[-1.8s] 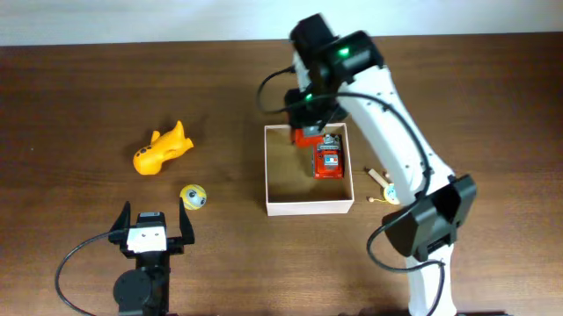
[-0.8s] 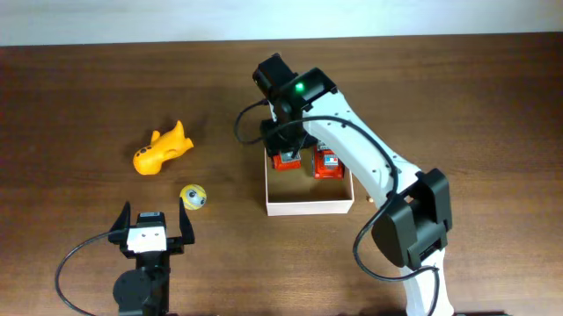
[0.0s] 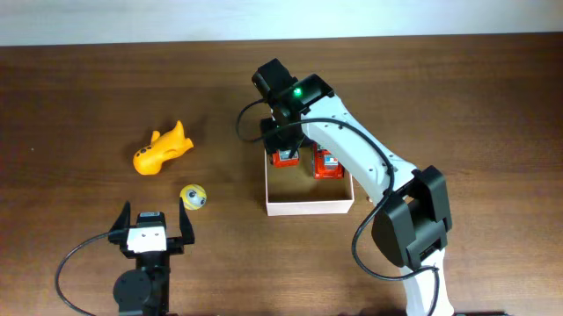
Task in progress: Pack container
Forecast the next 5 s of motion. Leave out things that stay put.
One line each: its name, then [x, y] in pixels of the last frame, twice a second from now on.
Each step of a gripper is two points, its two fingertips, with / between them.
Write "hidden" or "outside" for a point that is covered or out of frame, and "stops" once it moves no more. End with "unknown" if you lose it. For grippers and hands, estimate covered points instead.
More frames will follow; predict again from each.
small red toy car: [284, 149] [283, 150] [281, 152] [274, 156] [274, 156] [274, 156] [273, 155] [272, 154] stops
white open box: [309, 169] [308, 168] [303, 165] [298, 164] stops
red toy fire truck: [328, 156] [327, 156] [323, 153] [318, 152] stops
robot's right gripper: [270, 146]/[292, 141] [269, 148]/[291, 145] [267, 151]/[289, 148] [261, 148]/[289, 144] [261, 140]/[286, 136] [284, 147]/[305, 142] [286, 154]/[306, 149] [285, 149]/[305, 145] [285, 150]/[305, 144] stops

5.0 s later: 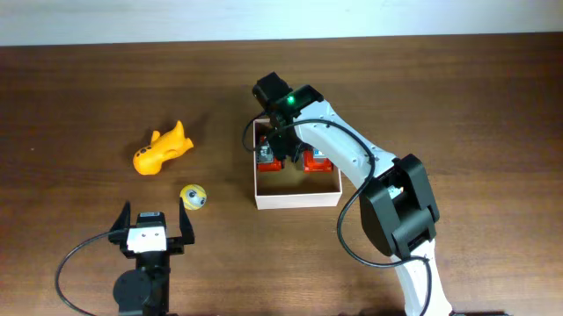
robot's right gripper: [282, 151]/[300, 143] [280, 144]/[295, 140] [279, 143]/[297, 138] [281, 143]/[298, 138] [285, 144]/[299, 140] [282, 79]/[301, 74] [337, 45]/[362, 40] [428, 68]/[455, 67] [396, 140]/[420, 137] [376, 167]/[397, 164] [354, 179]/[375, 169]

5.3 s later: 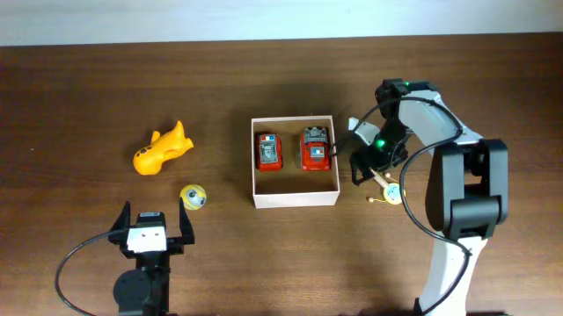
yellow wooden rattle drum: [388, 188] [388, 188] [388, 188] [388, 188] [388, 188] [388, 189] [388, 189] [388, 189] [390, 189] [391, 188] [395, 175]
robot's right gripper: [357, 183]/[378, 171] [376, 179]/[397, 167] [369, 184]/[390, 172] [368, 186]/[384, 175] [373, 181]/[384, 174] [370, 170]/[380, 165] [370, 171]/[381, 167] [371, 177]/[382, 173] [377, 174]/[382, 172] [379, 172]/[381, 172] [381, 164]/[383, 163]

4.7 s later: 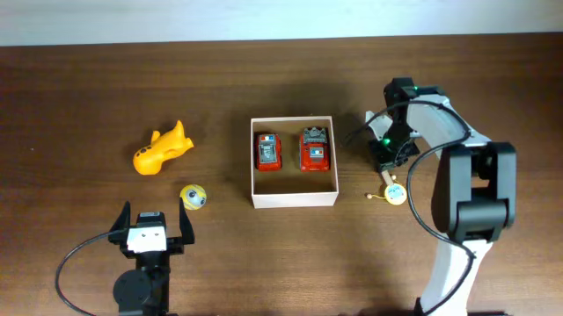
yellow wooden rattle drum: [391, 188] [397, 166] [380, 151] [353, 147] [330, 148] [307, 150] [297, 151] [291, 156] [290, 166] stops
robot's right gripper: [379, 171]/[381, 170] [383, 147]/[385, 146] [369, 128]/[372, 127] [316, 125]/[318, 123] [286, 107]/[289, 106] [289, 120]/[292, 119] [291, 129]/[294, 129] [285, 124]/[293, 123] [278, 124]/[299, 123] [296, 76]/[332, 73] [445, 57]/[490, 72]

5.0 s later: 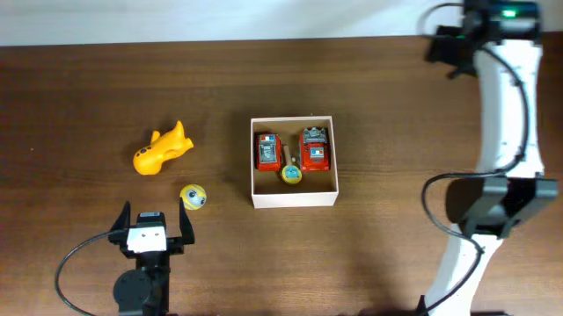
robot's left gripper: [130, 203]/[179, 199] [130, 203]/[179, 199] [129, 194]/[179, 192] [117, 163]/[170, 159] [156, 159]/[198, 154] [151, 134]/[182, 124] [168, 154]/[197, 143] [161, 162]/[186, 150] [160, 162]/[184, 151] [162, 157]/[178, 149] [161, 146]/[178, 138]
robot's right gripper: [445, 57]/[490, 72] [467, 63]/[510, 85] stops

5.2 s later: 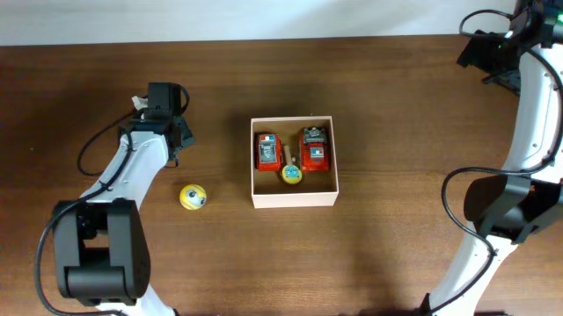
orange rubber animal toy: hidden hidden [157, 146] [156, 145] [156, 145] [158, 146] [158, 146] [159, 146] [166, 139] [211, 143] [283, 171]
robot's left gripper: [160, 146]/[177, 138] [155, 142]/[173, 135] [155, 149]/[172, 142] [153, 147]/[170, 140] [152, 146]/[169, 139] [150, 141]/[170, 133] [153, 139]/[167, 134] [160, 137]/[160, 137] [154, 124]/[154, 124] [222, 125]/[222, 125] [291, 167]/[291, 167]

